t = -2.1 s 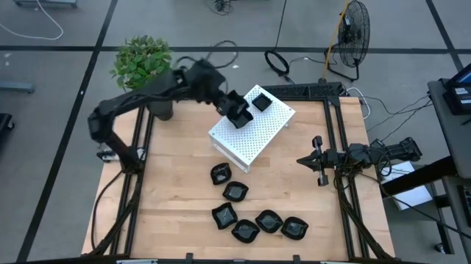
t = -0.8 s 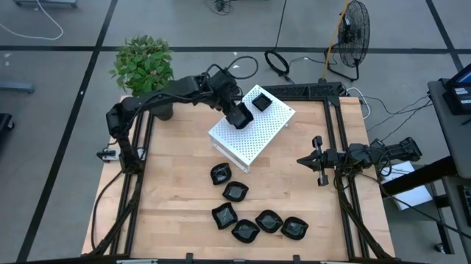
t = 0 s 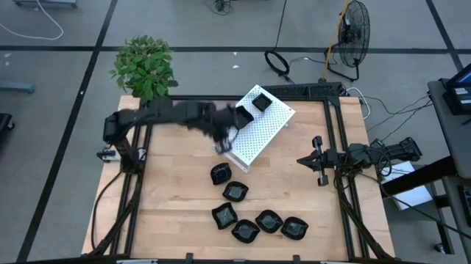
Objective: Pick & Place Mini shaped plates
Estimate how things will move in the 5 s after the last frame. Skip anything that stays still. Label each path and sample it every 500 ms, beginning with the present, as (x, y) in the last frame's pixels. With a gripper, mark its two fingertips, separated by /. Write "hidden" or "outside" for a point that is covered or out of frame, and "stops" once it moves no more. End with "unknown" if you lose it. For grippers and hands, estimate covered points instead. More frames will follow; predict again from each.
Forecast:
black square mini plate: (224, 216) (224, 216) (224, 216) (224, 216) (224, 216) (228, 175) (232, 138) (241, 117) (241, 120) stops
robot's left gripper: (224, 131)/(225, 135) (219, 183)/(225, 195) (220, 199)/(226, 210) (214, 199)/(219, 209) (216, 204)/(217, 207) (219, 196)/(219, 196) (222, 118)/(223, 118) (232, 107)/(232, 107) (234, 112)/(234, 112) (235, 110)/(237, 113) (235, 99)/(237, 102)

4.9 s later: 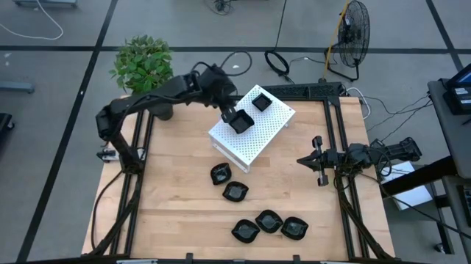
black leaf-shaped mini plate: (221, 174) (221, 174) (221, 174) (221, 174) (221, 174) (221, 174) (218, 176) (220, 167) (240, 152) (252, 148) (249, 145)
robot's left gripper: (234, 101)/(236, 105) (233, 140)/(233, 143) (197, 162)/(200, 165) (203, 163)/(212, 168) (210, 167)/(219, 171) (211, 169)/(216, 172) (215, 167)/(215, 167) (214, 157)/(214, 157) (237, 143)/(237, 143) (247, 140)/(247, 141) (243, 134)/(244, 135)

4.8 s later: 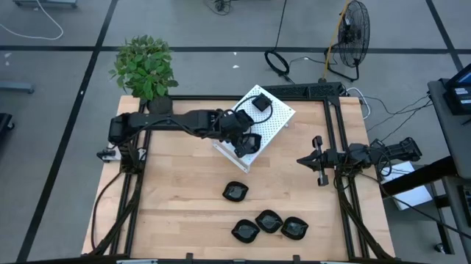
black leaf-shaped mini plate: (235, 191) (235, 191) (235, 191) (235, 191) (235, 191) (235, 192) (235, 192) (238, 185) (243, 168) (249, 151) (251, 147)
robot's left gripper: (243, 135)/(244, 135) (242, 131)/(243, 133) (235, 142)/(236, 145) (226, 168)/(232, 177) (225, 178)/(232, 185) (226, 182)/(232, 189) (227, 182)/(232, 189) (228, 186)/(229, 188) (223, 185)/(223, 185) (242, 146)/(243, 147) (243, 141)/(243, 142)

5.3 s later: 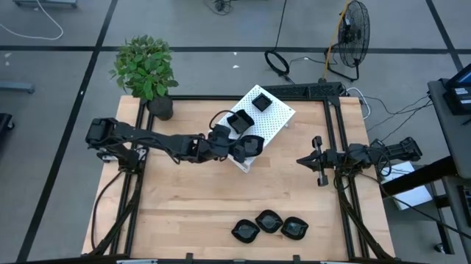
robot's left gripper: (242, 141)/(243, 141) (241, 140)/(244, 142) (246, 142)/(249, 147) (258, 190)/(258, 198) (246, 196)/(249, 208) (241, 214)/(242, 225) (241, 214)/(242, 222) (241, 216)/(241, 221) (240, 218)/(241, 223) stops

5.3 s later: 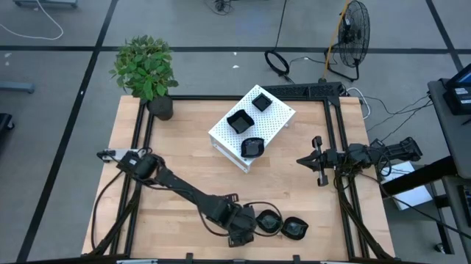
black leaf-shaped mini plate: (243, 230) (255, 190) (256, 136) (252, 142) (252, 144) stops
robot's left gripper: (240, 222)/(240, 222) (248, 180)/(248, 180) (244, 129)/(244, 129) (242, 132)/(242, 132) (242, 134)/(242, 134) (239, 134)/(246, 139) (261, 175)/(264, 185) (265, 206)/(267, 215) (261, 205)/(264, 213) (259, 207)/(262, 216) (261, 212)/(261, 213)

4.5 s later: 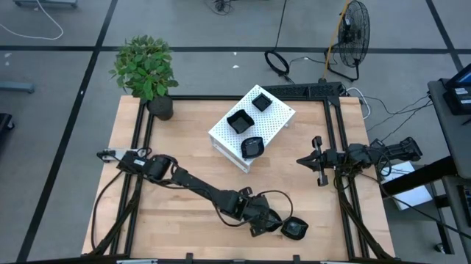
black leaf-shaped mini plate: (269, 221) (267, 221) (272, 218) (263, 176) (249, 141) (250, 143) (252, 144) stops
robot's left gripper: (259, 207)/(262, 216) (261, 212)/(261, 213) (265, 211)/(265, 211) (249, 158)/(249, 158) (236, 140)/(236, 140) (242, 145)/(243, 145) (243, 146)/(244, 146) (242, 140)/(244, 141) (269, 181)/(270, 184) (288, 209)/(290, 220) (287, 210)/(289, 223)

